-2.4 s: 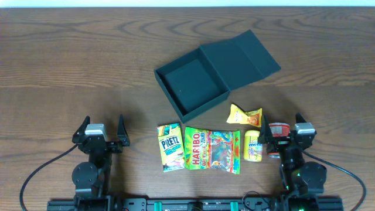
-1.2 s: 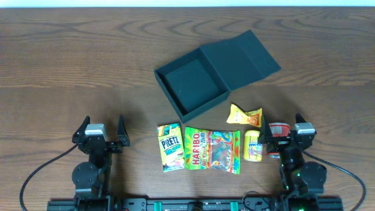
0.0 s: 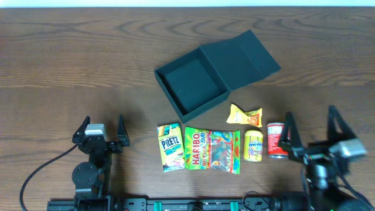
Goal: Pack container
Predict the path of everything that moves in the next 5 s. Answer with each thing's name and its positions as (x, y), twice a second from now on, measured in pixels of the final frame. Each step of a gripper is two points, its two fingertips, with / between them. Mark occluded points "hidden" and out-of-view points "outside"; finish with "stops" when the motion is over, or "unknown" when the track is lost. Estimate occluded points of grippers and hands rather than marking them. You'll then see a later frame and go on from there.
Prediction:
robot's right gripper: (288, 112)/(327, 106) (281, 124)/(320, 119) (278, 138)/(314, 141) (273, 142)/(306, 150) (244, 140)/(274, 135) (222, 152)/(234, 124) (212, 155)/(217, 126) (208, 162)/(212, 135) (211, 167)/(214, 140) (210, 165)/(213, 141) (210, 163)/(212, 142)

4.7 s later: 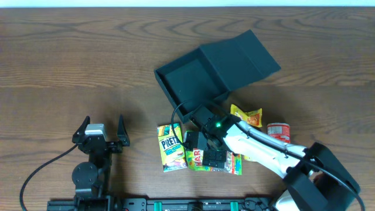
green Haribo candy bag: (214, 152) (214, 153) (213, 154) (210, 154) (207, 155) (189, 150) (171, 122) (181, 93) (183, 83) (182, 79) (183, 79)
robot's right gripper: (210, 164)/(212, 141) (210, 161)/(212, 145) (210, 156)/(211, 148) (205, 148)/(206, 145) (203, 148)/(204, 147) (189, 145)/(189, 145) (167, 115)/(167, 115) (191, 88)/(191, 88) (186, 68)/(186, 68) (191, 74)/(191, 74) (188, 66)/(191, 74)

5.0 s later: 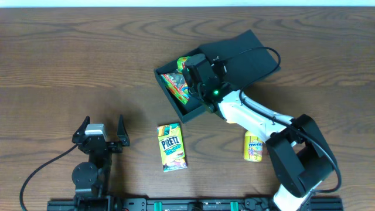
dark green box with hinged lid: (214, 74) (214, 74) (216, 77) (221, 86) stops
green Haribo candy bag: (183, 79) (183, 79) (185, 82) (190, 96) stops
robot's right gripper: (188, 66)/(191, 74) (194, 83)/(194, 83) (206, 105)/(206, 105) (213, 108)/(213, 108) (199, 91)/(199, 91) (196, 89)/(196, 89) (195, 90)/(195, 90) (199, 85)/(199, 85) (225, 97)/(226, 97) (236, 124)/(268, 128) (255, 143)/(287, 152)

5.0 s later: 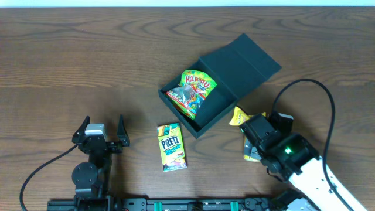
small red can: hidden hidden (278, 140) (280, 141) (282, 142) (284, 144) (284, 144) (283, 144) (283, 143) (280, 141) (269, 137)
robot's right gripper: (255, 142)/(287, 151) (264, 140)/(295, 152) (266, 138)/(296, 150) (276, 134)/(304, 147) (270, 134)/(297, 145) (271, 134)/(294, 144) (271, 134)/(294, 144) (272, 135)/(292, 144) (273, 135)/(290, 143) (270, 131)/(286, 139) (260, 125)/(274, 134)

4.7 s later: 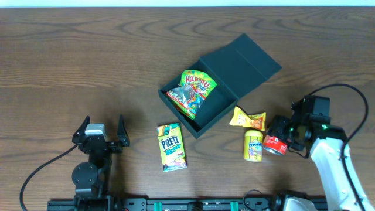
small red can: (278, 139) (262, 135) (244, 123) (220, 113) (204, 110) (202, 111) (201, 112) (203, 110) (202, 108) (203, 110) (204, 113)
robot's right gripper: (267, 127)/(282, 135) (252, 125)/(265, 134) (237, 109)/(252, 117) (205, 91)/(220, 99) (196, 99)/(209, 111) (197, 102)/(209, 115) (197, 100)/(210, 116) (195, 98)/(209, 115) (197, 100)/(207, 112) (190, 92)/(195, 97) (219, 97)/(219, 97)

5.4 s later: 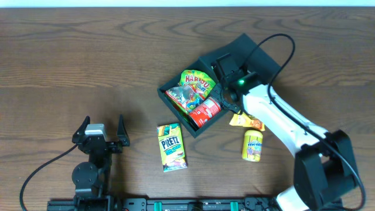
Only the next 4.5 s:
dark green box with hinged lid: (219, 84) (218, 85) (218, 87) (219, 87) (219, 87) (219, 87) (218, 87) (218, 86) (217, 79) (210, 74)
small red can: (204, 113) (200, 116) (197, 117) (196, 118) (196, 118) (196, 118) (199, 117) (203, 117) (215, 110) (223, 104)
robot's right gripper: (224, 98)/(224, 98) (214, 105)/(214, 105) (214, 105)/(214, 105) (224, 104)/(228, 108) (220, 104)/(231, 117) (216, 104)/(225, 116) (221, 112)/(222, 114) (229, 109)/(229, 109) (238, 87)/(238, 87) (239, 79)/(239, 79)

